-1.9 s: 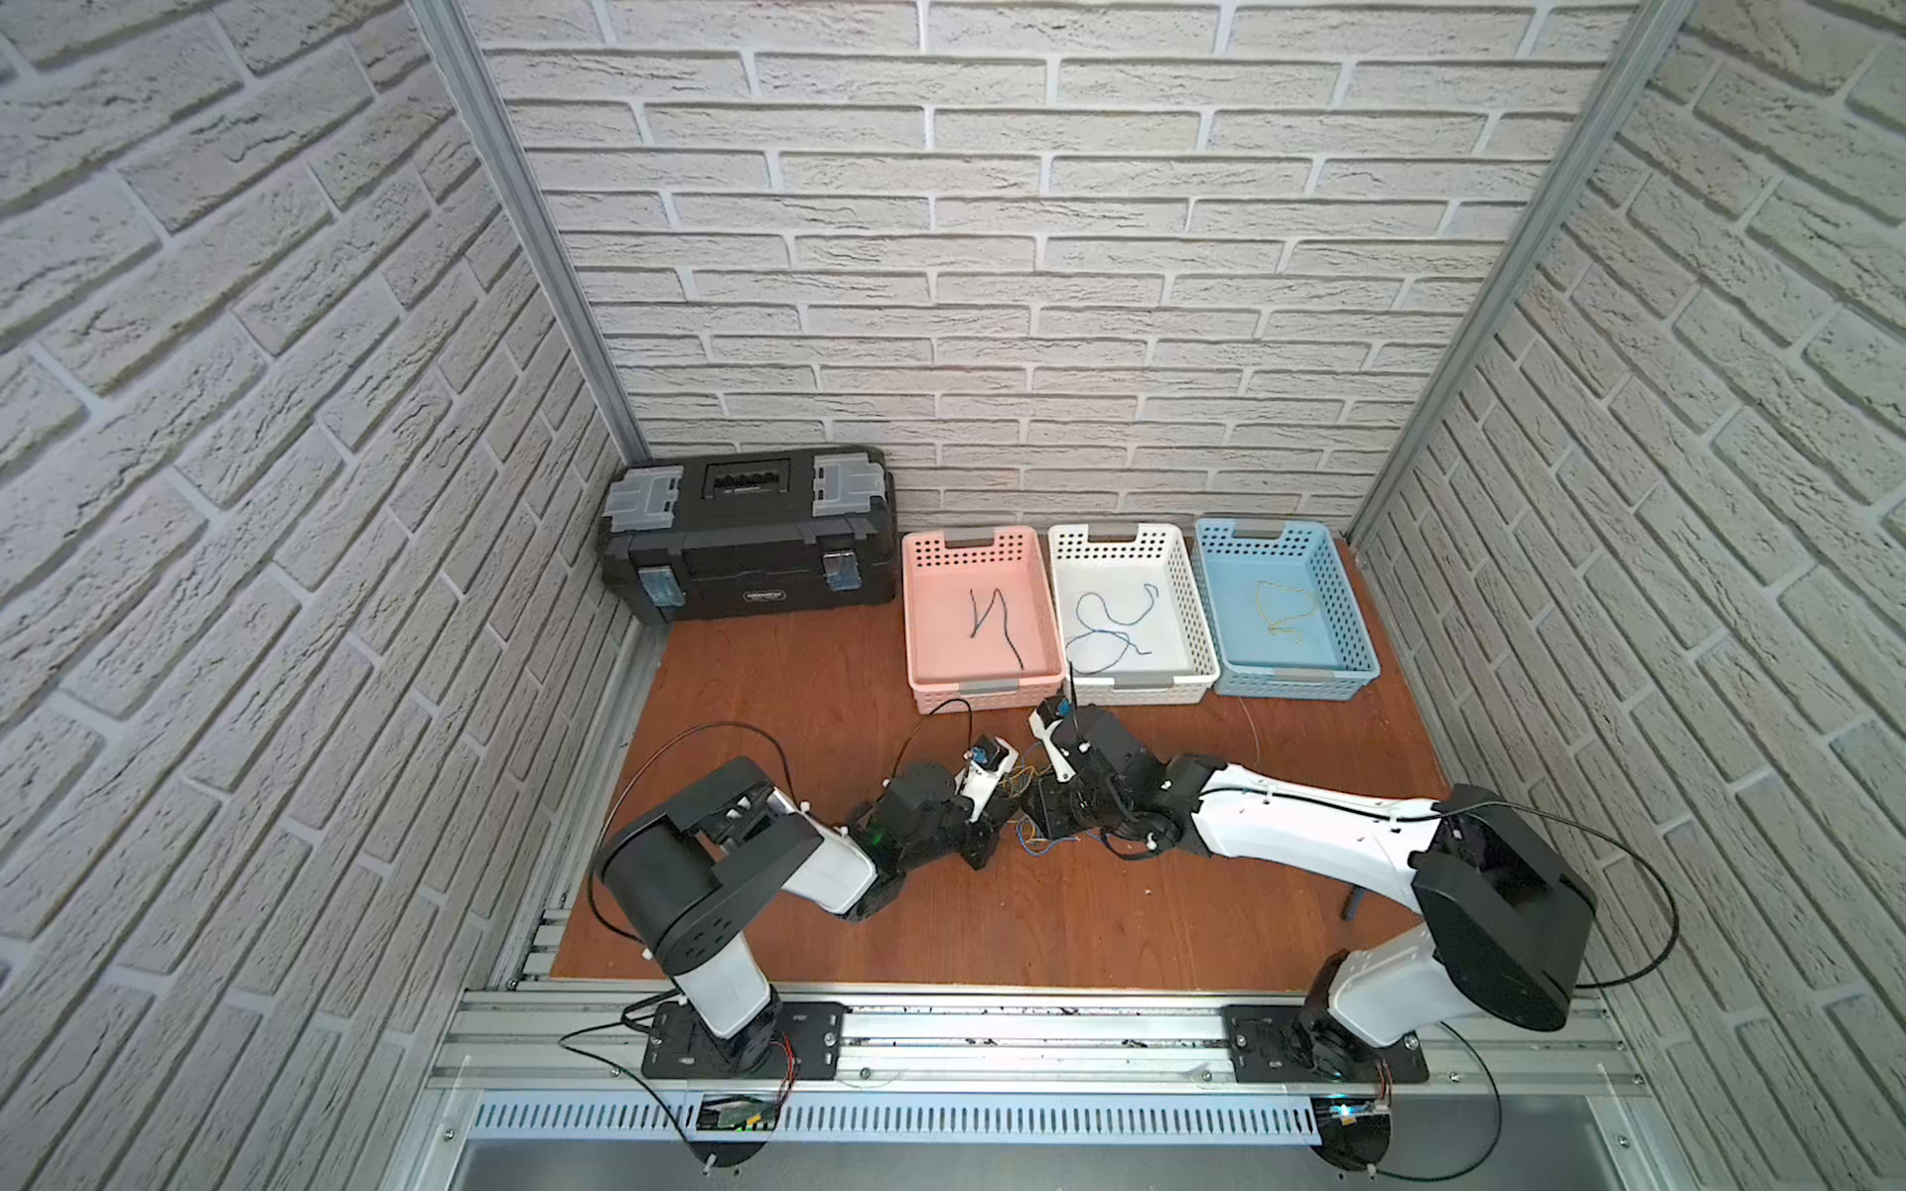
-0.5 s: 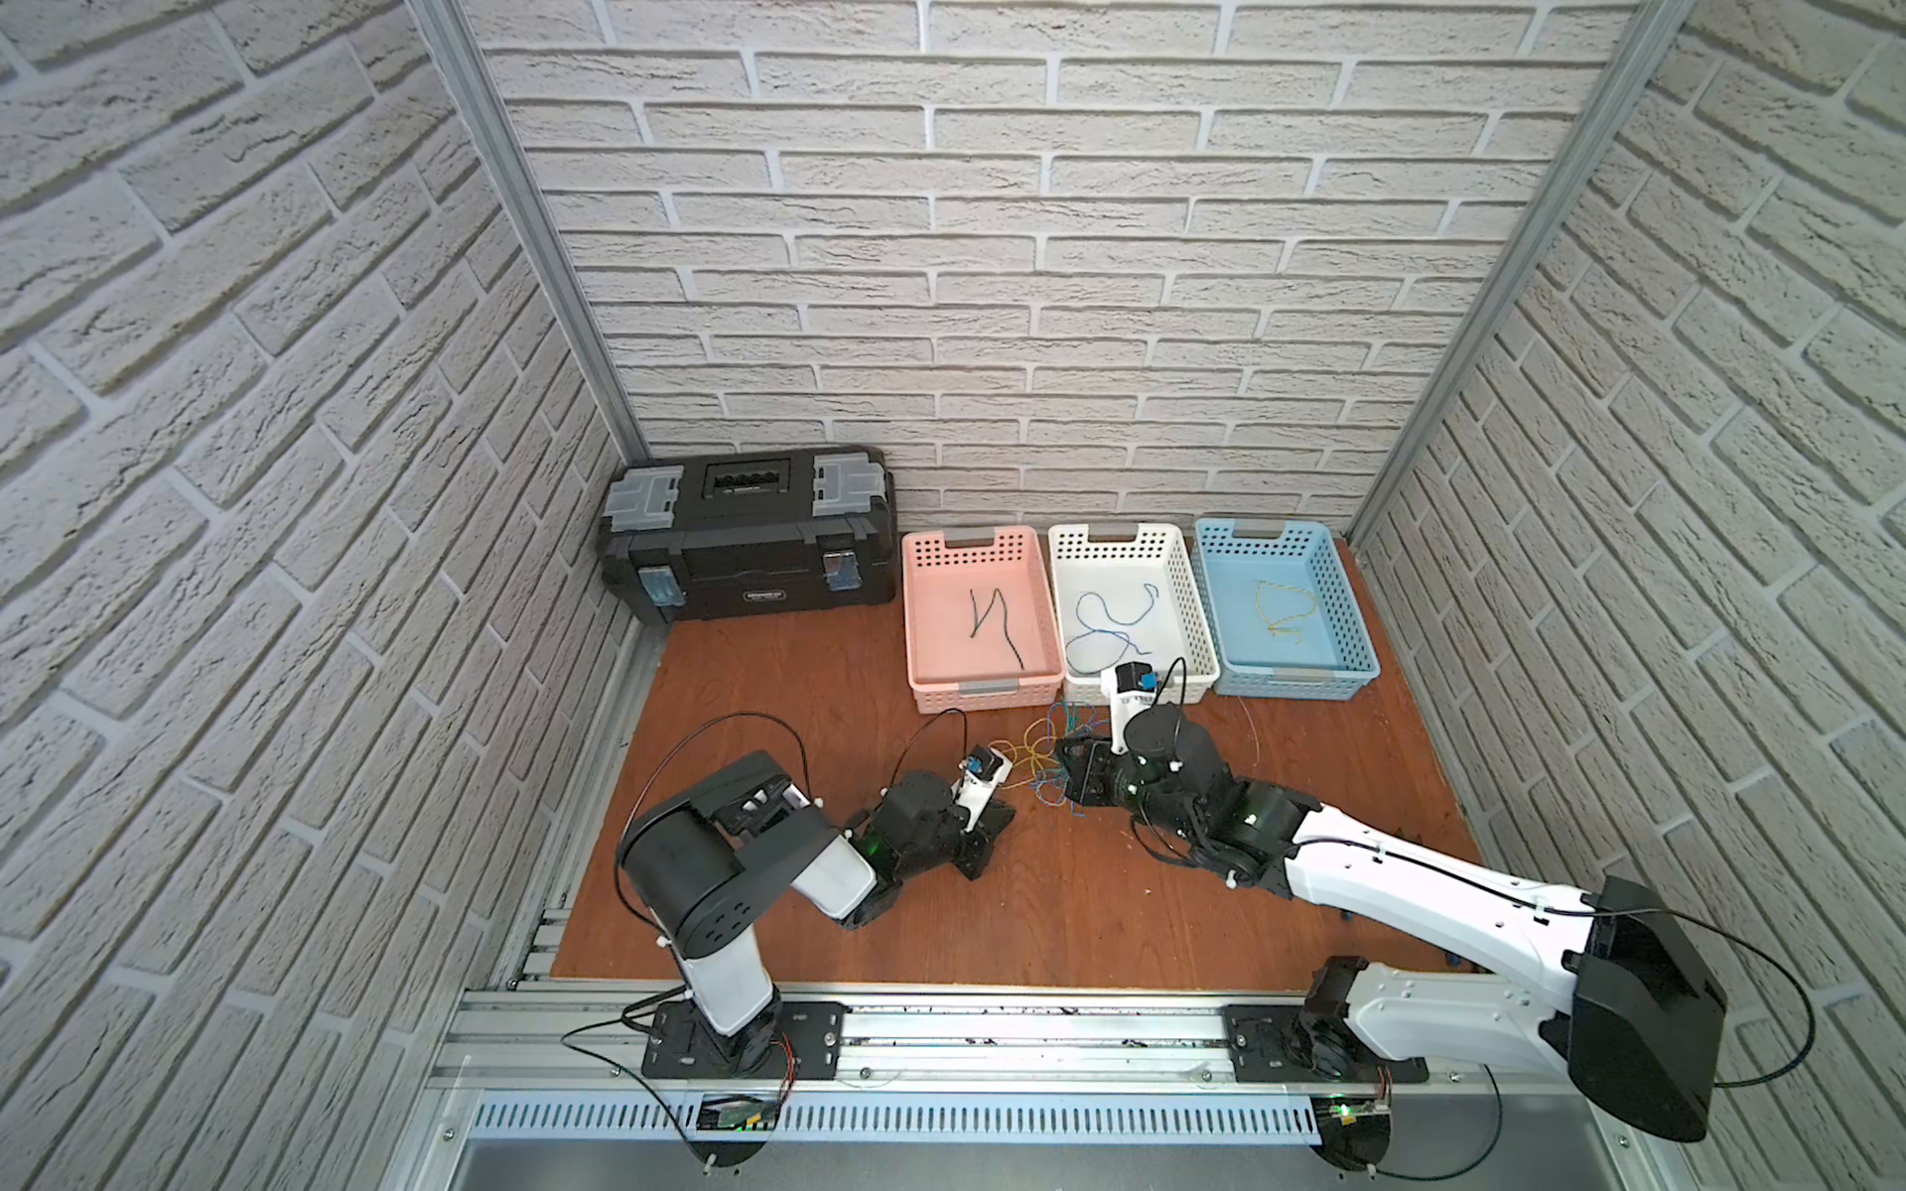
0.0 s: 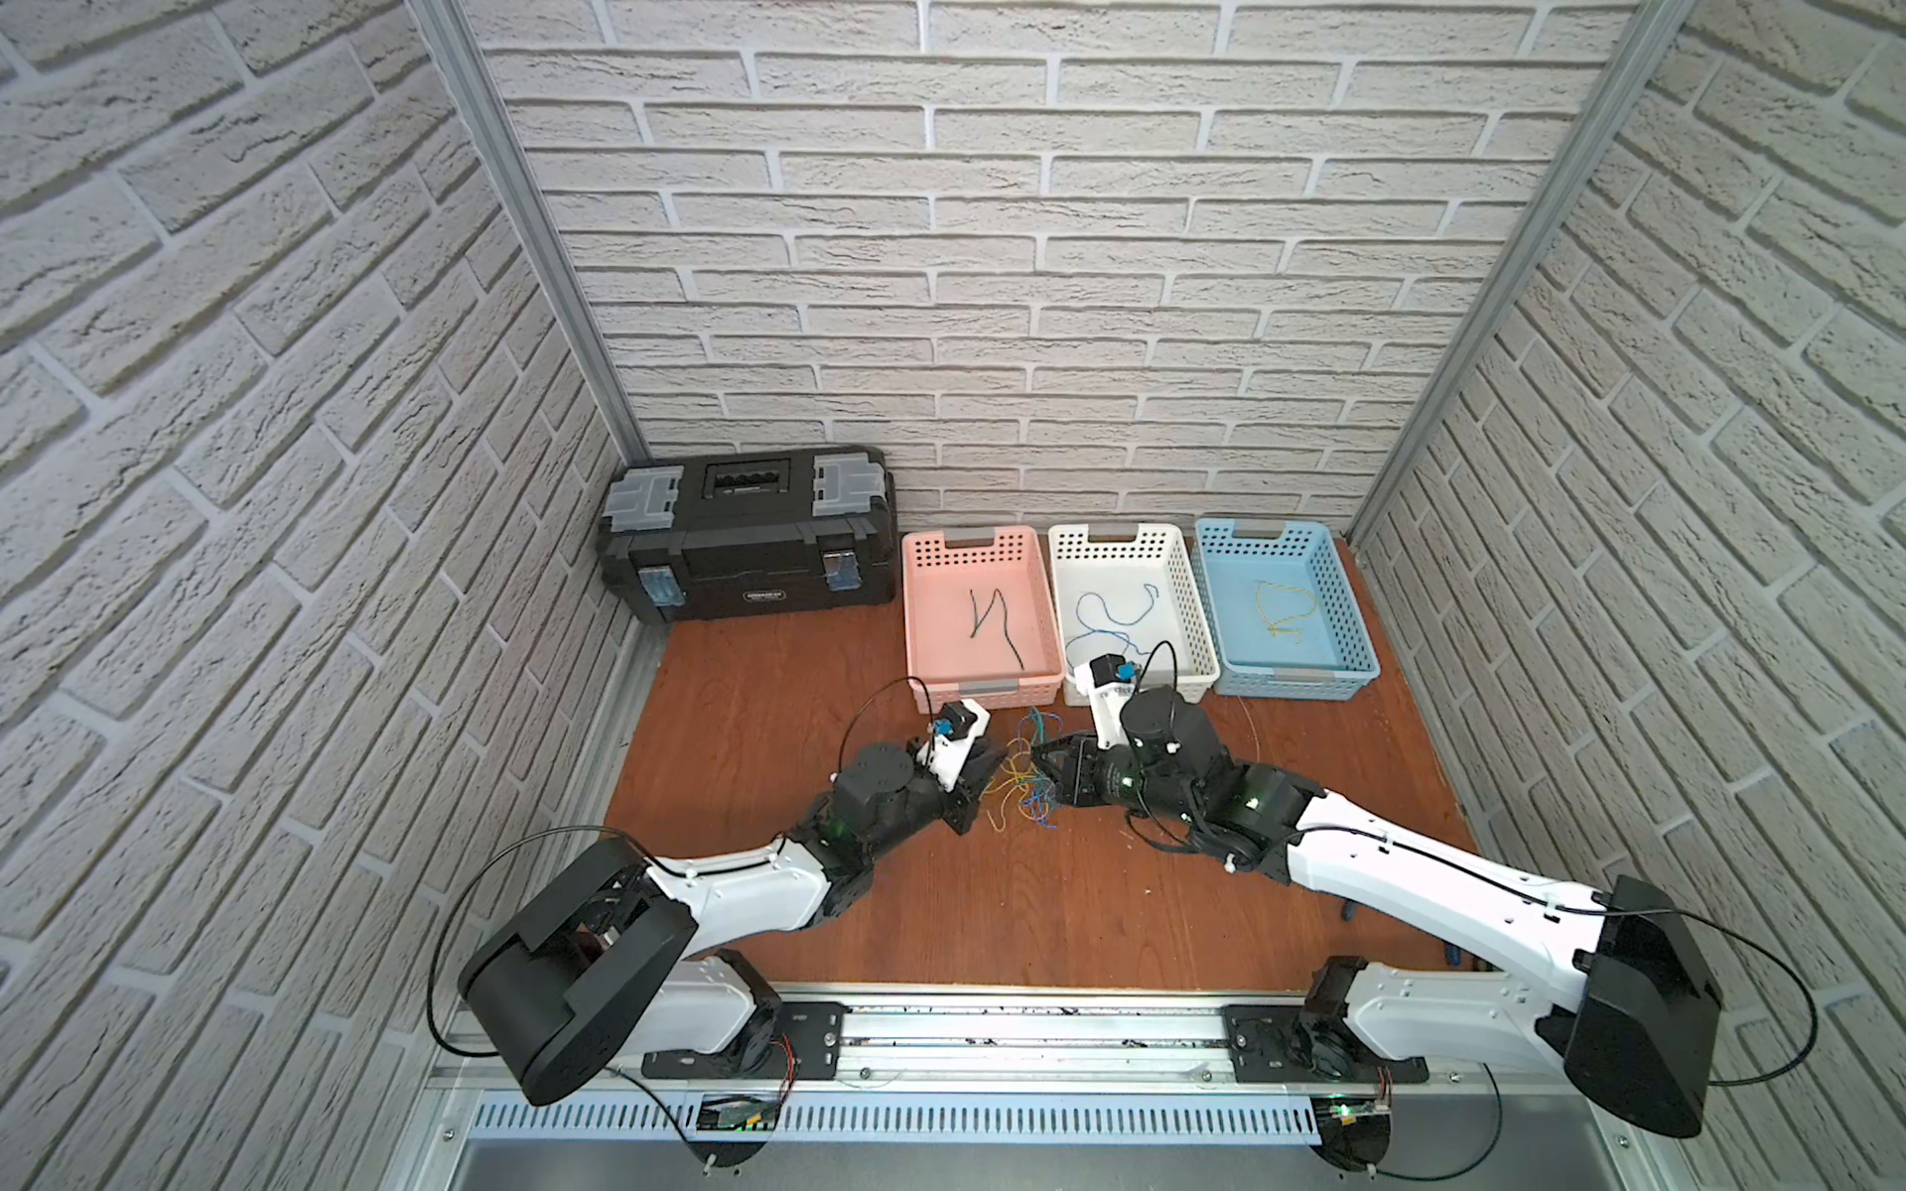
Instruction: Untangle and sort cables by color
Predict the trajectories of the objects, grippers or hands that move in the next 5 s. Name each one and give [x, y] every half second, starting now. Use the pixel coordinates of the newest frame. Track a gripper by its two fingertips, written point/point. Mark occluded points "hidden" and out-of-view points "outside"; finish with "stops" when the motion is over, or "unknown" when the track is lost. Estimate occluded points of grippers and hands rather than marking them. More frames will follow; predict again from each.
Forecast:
green cable: [1036, 771] [1036, 765] [1038, 765] [1046, 760] [1064, 748] [1081, 735] [1087, 744] [1087, 744] [1087, 744] [1084, 718] [1147, 670]
blue cable: [1036, 792] [1039, 786] [1041, 790] [1048, 786] [1063, 771] [1078, 756] [1084, 771] [1084, 771] [1084, 774] [1048, 759] [995, 729]
blue cable: [1036, 792] [1039, 789] [1041, 793] [1047, 789] [1060, 772] [1072, 756] [1081, 774] [1084, 777] [1084, 777] [1048, 765] [1007, 762]
yellow cable: [1012, 783] [1016, 792] [1016, 798] [1021, 797] [1035, 787] [1048, 777] [1057, 786] [1060, 795] [1057, 801] [1060, 777] [1001, 768]
yellow cable: [1010, 789] [1010, 801] [1010, 807] [1015, 806] [1027, 798] [1039, 789] [1051, 798] [1054, 804] [1051, 807] [1051, 792] [998, 774]
green cable: [1030, 786] [1033, 783] [1035, 787] [1041, 785] [1054, 775] [1066, 765] [1075, 777] [1075, 783] [1075, 783] [1042, 771] [992, 765]
robot's left gripper: [991, 741]/[1003, 752] [988, 744]/[1008, 773] [1003, 736]/[1014, 755] [995, 779]/[996, 781] [989, 776]/[990, 777] [987, 768]/[991, 773] [1037, 736]/[1053, 757] [1069, 740]/[1095, 770] [1076, 726]/[1098, 748] [1035, 737]/[1035, 738] [975, 744]/[976, 744]
robot's right gripper: [1033, 755]/[1033, 755] [1043, 772]/[1044, 772] [1038, 785]/[1039, 784] [1072, 714]/[1073, 714] [1177, 651]/[1178, 651] [1117, 695]/[1119, 694] [1099, 717]/[1100, 716] [1084, 712]/[1085, 712] [1081, 710]/[1082, 710] [1125, 712]/[1126, 711] [1232, 596]/[1234, 596]

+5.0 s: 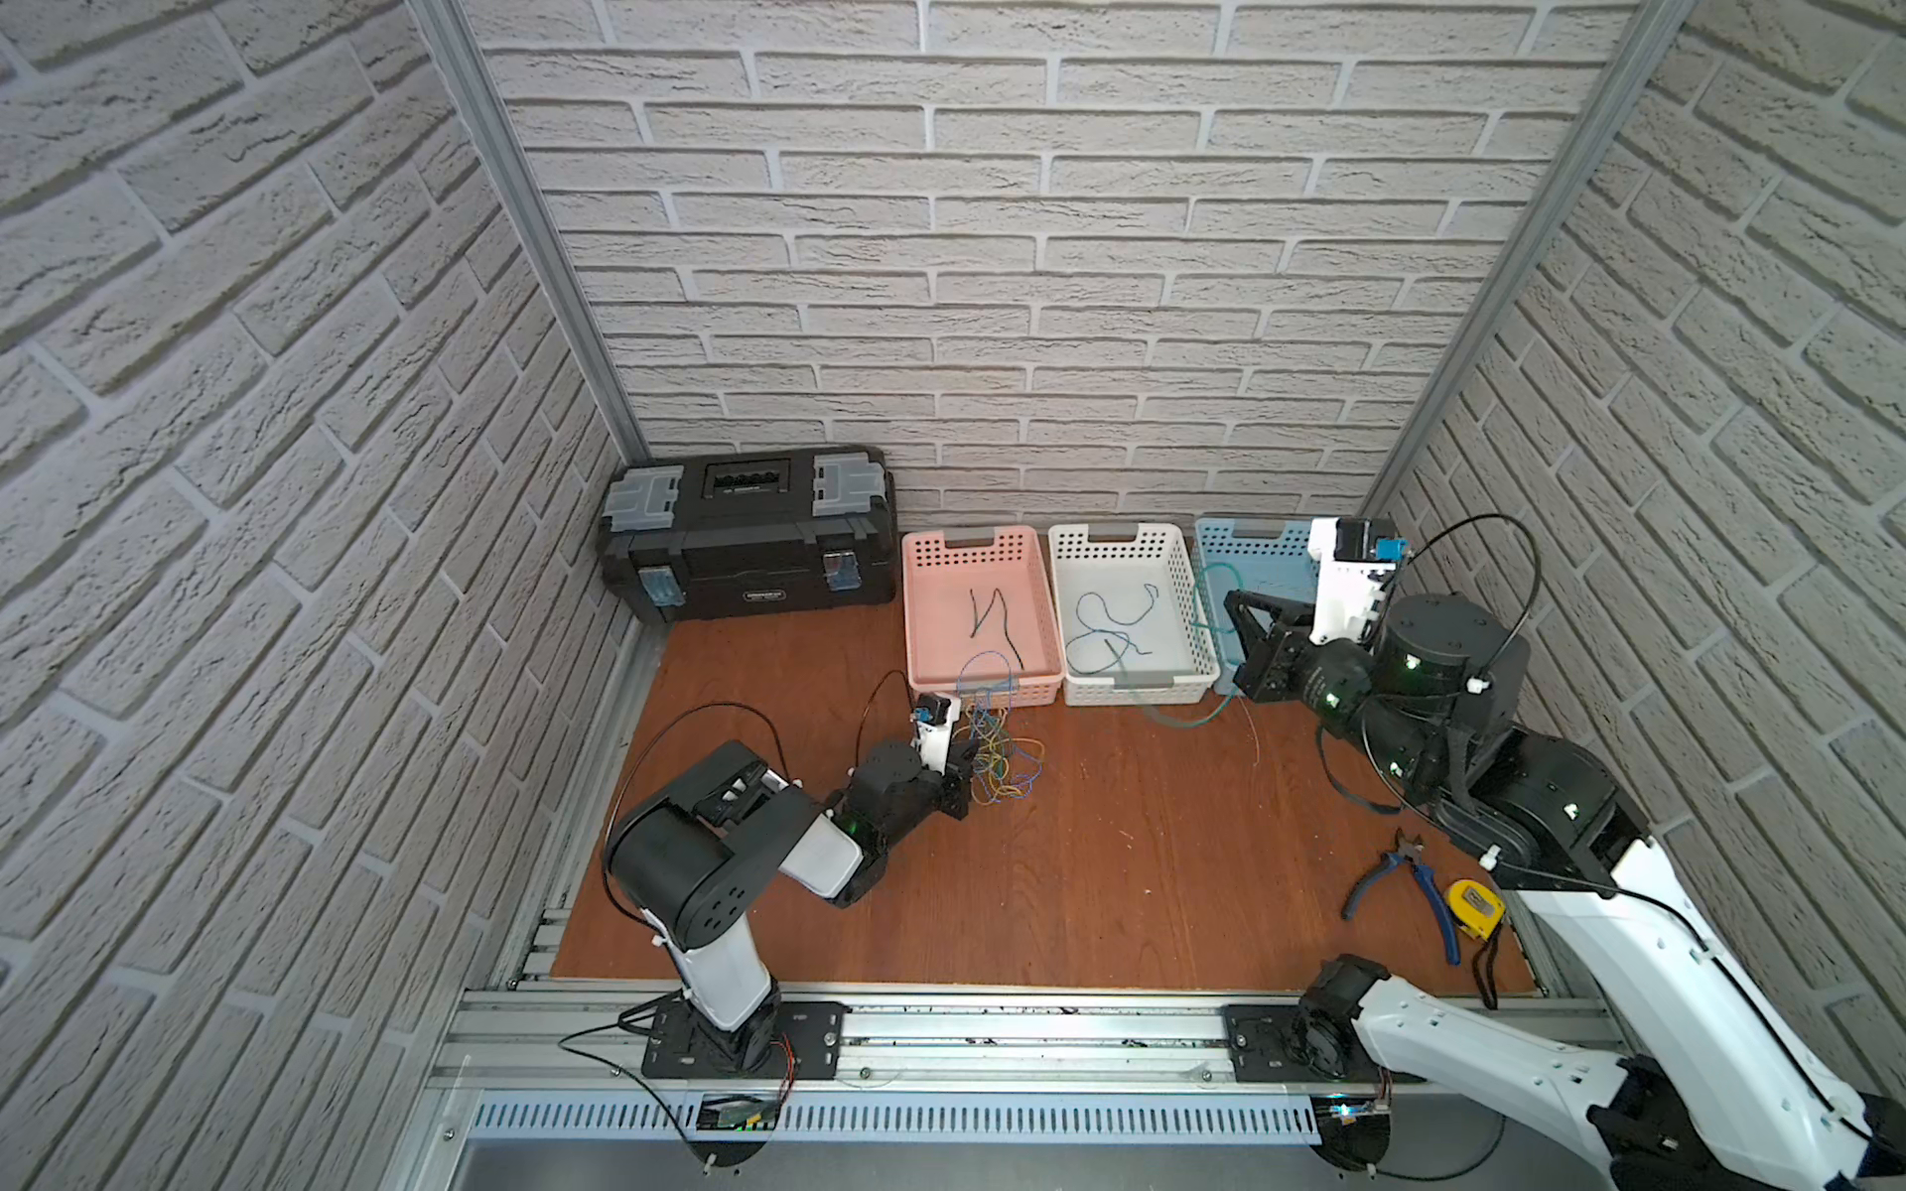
green cable: [1147, 670] [1121, 558] [1014, 546] [967, 599] [956, 616] stops
blue cable: [995, 729] [1003, 760] [1009, 770] [1010, 771] [1011, 776] [1015, 789] [1016, 792] [1018, 796] [1033, 766] [1052, 723] [1123, 620]
blue cable: [1007, 762] [1009, 782] [1012, 798] [1012, 801] [1014, 804] [1018, 811] [1019, 813] [1019, 813] [1029, 797] [1043, 777] [1044, 767]
yellow cable: [1001, 768] [1004, 782] [1009, 798] [1010, 801] [1010, 804] [1012, 811] [1010, 813] [1010, 813] [1016, 806] [1024, 796] [1022, 786]
yellow cable: [998, 774] [998, 788] [1003, 804] [1004, 807] [1005, 809] [1009, 814] [1007, 818] [1007, 819] [1011, 812] [1016, 802] [1015, 794]
green cable: [992, 765] [992, 779] [997, 792] [998, 795] [999, 797] [1003, 802] [1004, 804] [1004, 804] [1013, 796] [1025, 785] [1029, 779]
robot's left gripper: [975, 744]/[976, 744] [978, 759]/[979, 759] [986, 774]/[987, 774] [985, 776]/[986, 777] [987, 779]/[988, 780] [993, 783]/[994, 784] [994, 784]/[995, 785] [995, 785]/[996, 786] [982, 776]/[1003, 794] [993, 814]/[994, 814] [989, 805]/[990, 806]
robot's right gripper: [1232, 596]/[1234, 596] [1145, 506]/[1146, 506] [1013, 518]/[1014, 518] [973, 618]/[995, 613] [1034, 653]/[1068, 650] [1021, 739]/[1053, 755] [1000, 723]/[1024, 739] [1010, 722]/[1011, 723] [1034, 683]/[1035, 683] [1071, 618]/[1072, 618] [1084, 588]/[1084, 588]

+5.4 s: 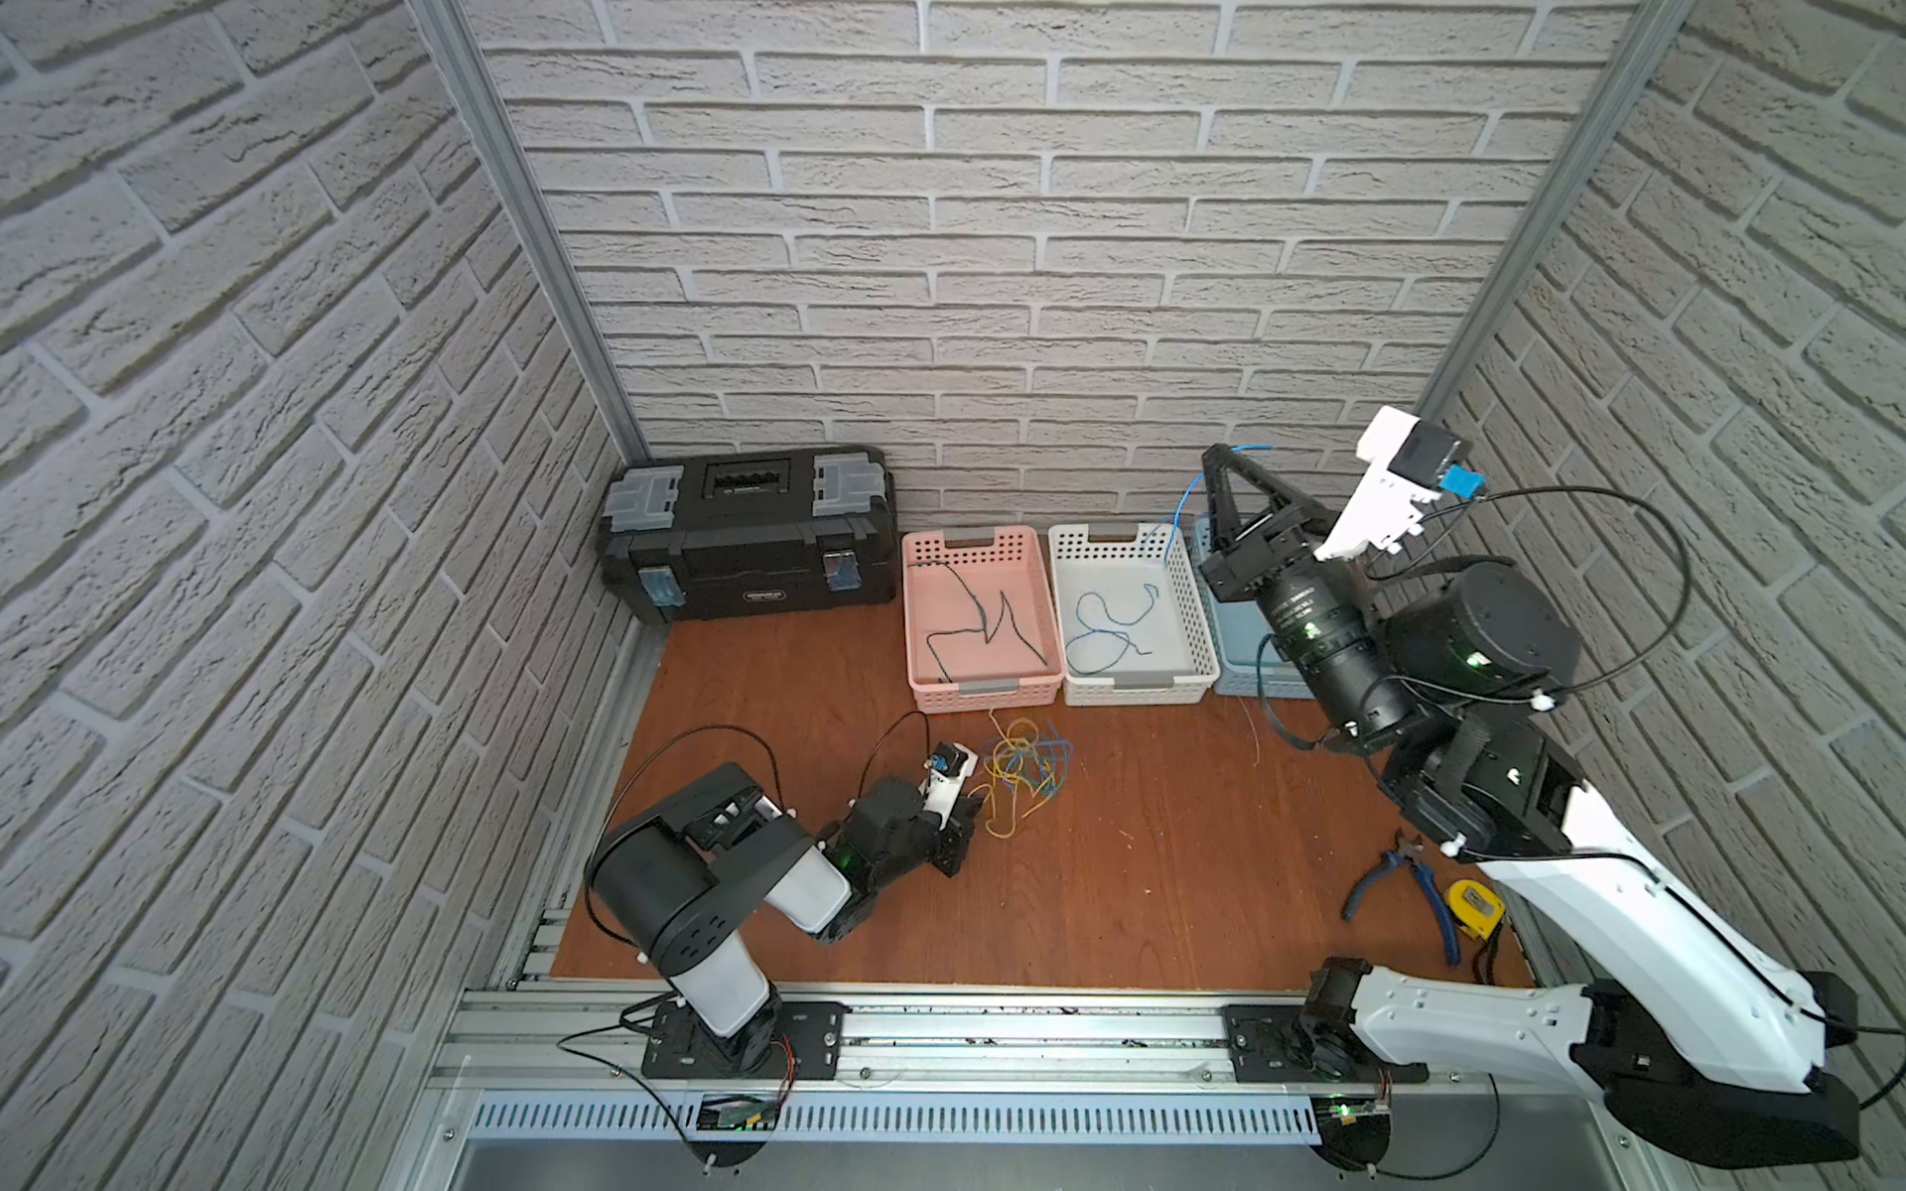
blue cable: [1206, 506] [1128, 587] [1121, 603] [1120, 615] stops
blue cable: [1039, 765] [1053, 779] [1054, 780] [1054, 780] [1054, 780] [1061, 784] [1063, 790] [1063, 792] [1063, 794] [1072, 782] [1078, 774]
yellow cable: [1016, 777] [1027, 797] [1028, 798] [1028, 798] [1028, 798] [1041, 805] [1041, 811] [1039, 813] [1039, 813] [1059, 800] [1069, 782]
yellow cable: [1010, 789] [1021, 803] [1021, 804] [1021, 804] [1021, 804] [1032, 808] [1032, 816] [1030, 819] [1030, 819] [1048, 797] [1058, 779]
robot's left gripper: [979, 802]/[980, 803] [975, 798]/[976, 798] [970, 791]/[986, 802] [940, 770]/[973, 788] [944, 751]/[978, 763] [1019, 782]/[1044, 807] [1027, 770]/[1040, 793] [1057, 770]/[1065, 793] [1056, 776]/[1061, 791] [1049, 783]/[1055, 802] [1036, 792]/[1044, 811]
robot's right gripper: [1210, 451]/[1211, 451] [1163, 478]/[1164, 478] [1156, 454]/[1157, 455] [1117, 549]/[1146, 552] [1128, 622]/[1170, 627] [1106, 760]/[1144, 768] [1088, 737]/[1109, 767] [1086, 745]/[1102, 772] [1087, 765]/[1103, 793] [1099, 753]/[1099, 754] [1108, 735]/[1109, 736]

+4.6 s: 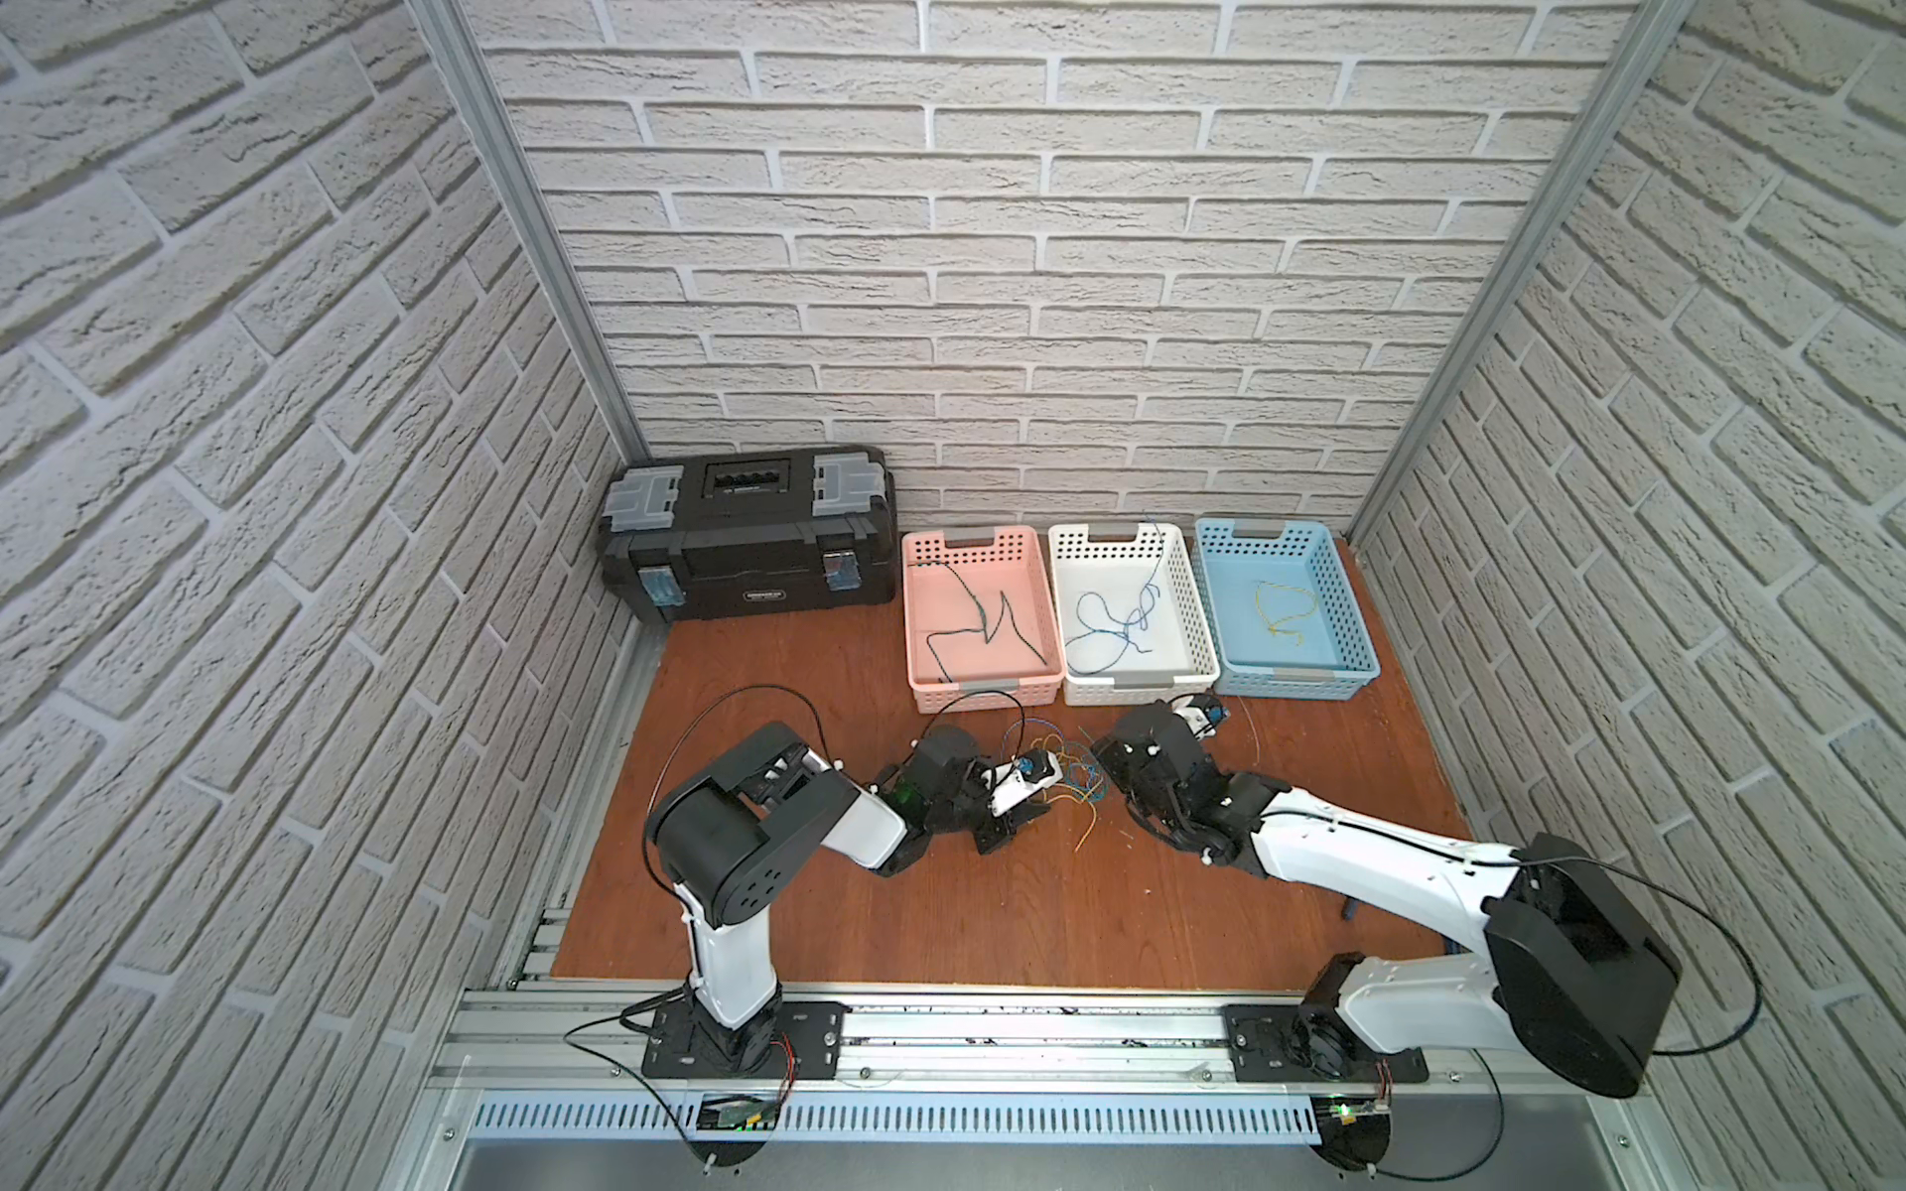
blue cable: [1075, 777] [1080, 773] [1077, 773] [1057, 760] [1057, 771] [1060, 766] [1077, 727] [1152, 625] [1286, 461] [1144, 539] [1127, 570]
yellow cable: [1054, 789] [1059, 776] [1059, 784] [1039, 801] [1033, 804] [1028, 813] [1030, 831] [1035, 827] [1051, 816] stops
robot's left gripper: [1040, 792]/[1047, 810] [1039, 781]/[1049, 806] [1057, 765]/[1072, 801] [1022, 749]/[1037, 782] [1015, 741]/[1030, 773] [1027, 741]/[1035, 767] [1004, 794]/[1005, 796] stops
robot's right gripper: [1106, 739]/[1107, 740] [1100, 736]/[1101, 737] [1081, 733]/[1081, 733] [1053, 732]/[1054, 732] [1045, 751]/[1046, 751] [1040, 758]/[1041, 758] [1165, 613]/[1166, 614] [1160, 527]/[1161, 527] [1287, 349]/[1288, 350] [1172, 416]/[1173, 416] [1151, 436]/[1152, 437]

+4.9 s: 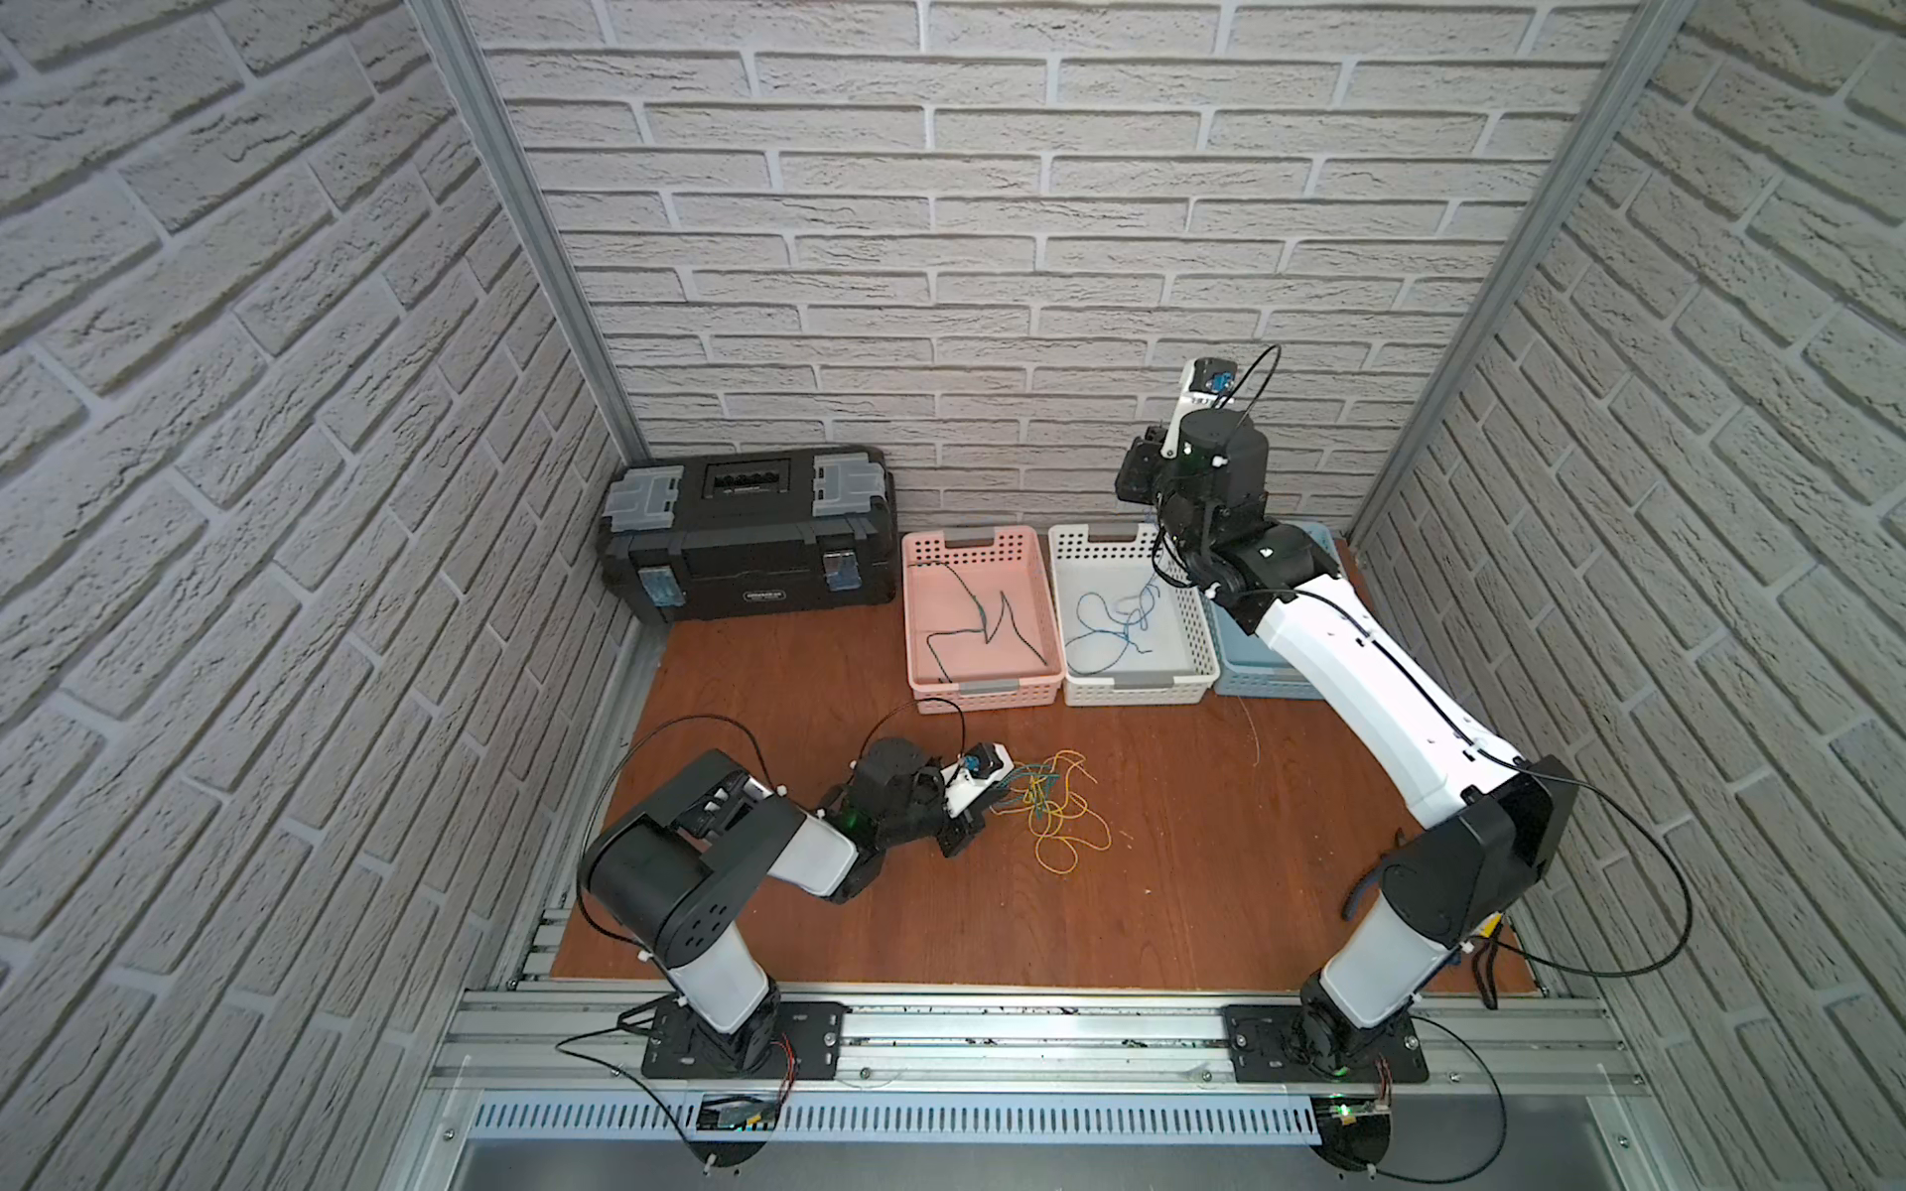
blue cable: [1129, 563] [1117, 616] stops
yellow cable: [1063, 807] [1063, 807] [1063, 807] [1063, 813] [1064, 816] [1112, 786] [1248, 697] [1254, 607] [1293, 518] [1286, 554] [1278, 595]
robot's right gripper: [1155, 430]/[1157, 430] [1126, 530]/[1143, 533] [1127, 602]/[1161, 606] [1077, 797]/[1106, 797] [1059, 801]/[1084, 803] [1149, 742]/[1150, 742] [1342, 641]/[1343, 641] [1340, 512]/[1342, 512] [1336, 443]/[1338, 444] [1348, 448]/[1350, 449] [1310, 540]/[1311, 541]

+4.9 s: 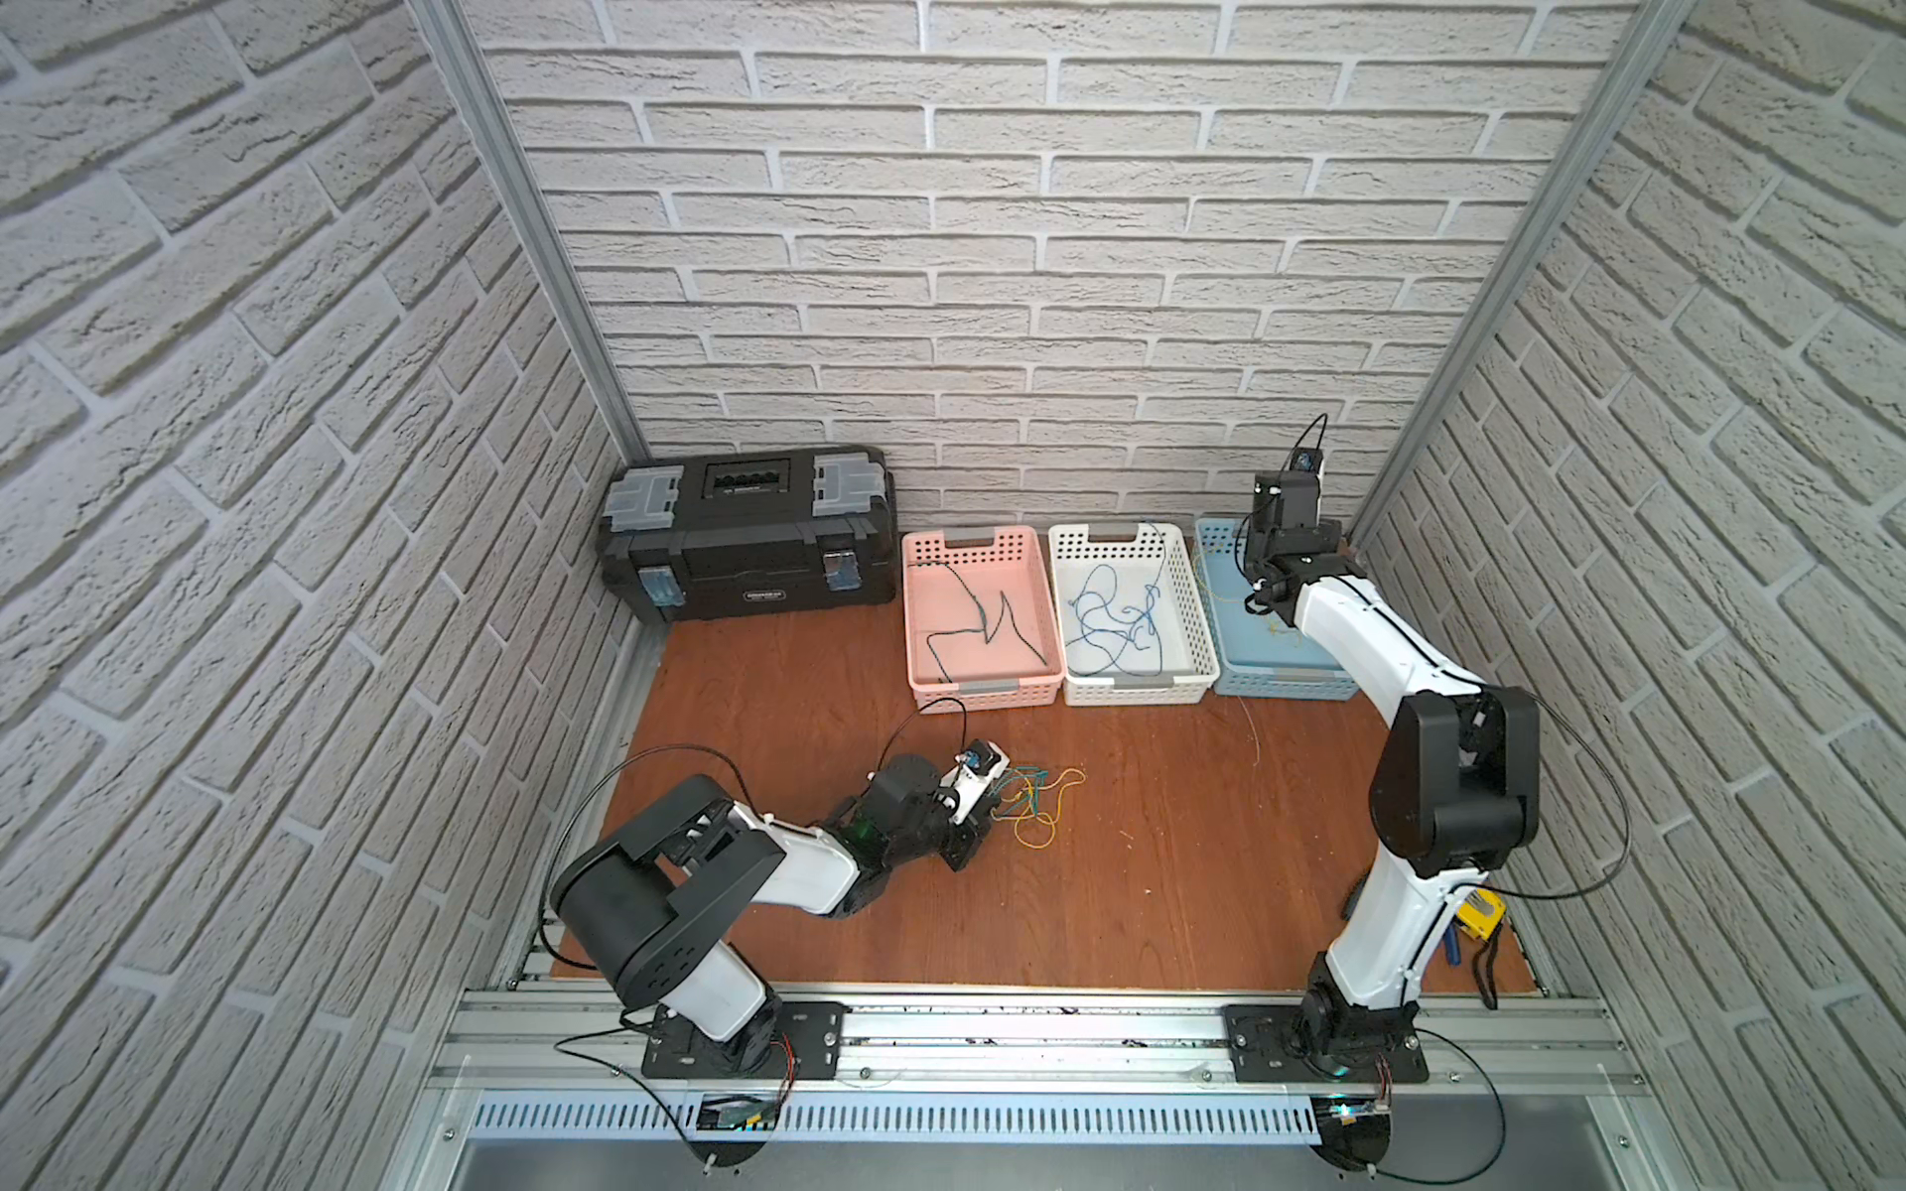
yellow cable: [1036, 807] [1036, 807] [1036, 807] [1036, 807] [1033, 810] [1031, 812] [1029, 813] [1043, 803] [1121, 752] [1199, 701] [1248, 619]
robot's right gripper: [1309, 527]/[1309, 527] [1327, 571]/[1329, 572] [1272, 579]/[1302, 586] [1168, 657]/[1196, 663] [1099, 736]/[1124, 753] [1070, 753]/[1087, 778] [1055, 748]/[1067, 771] [1052, 759]/[1057, 769] [1149, 711]/[1150, 712] [1268, 639]/[1269, 640] [1291, 532]/[1293, 533]

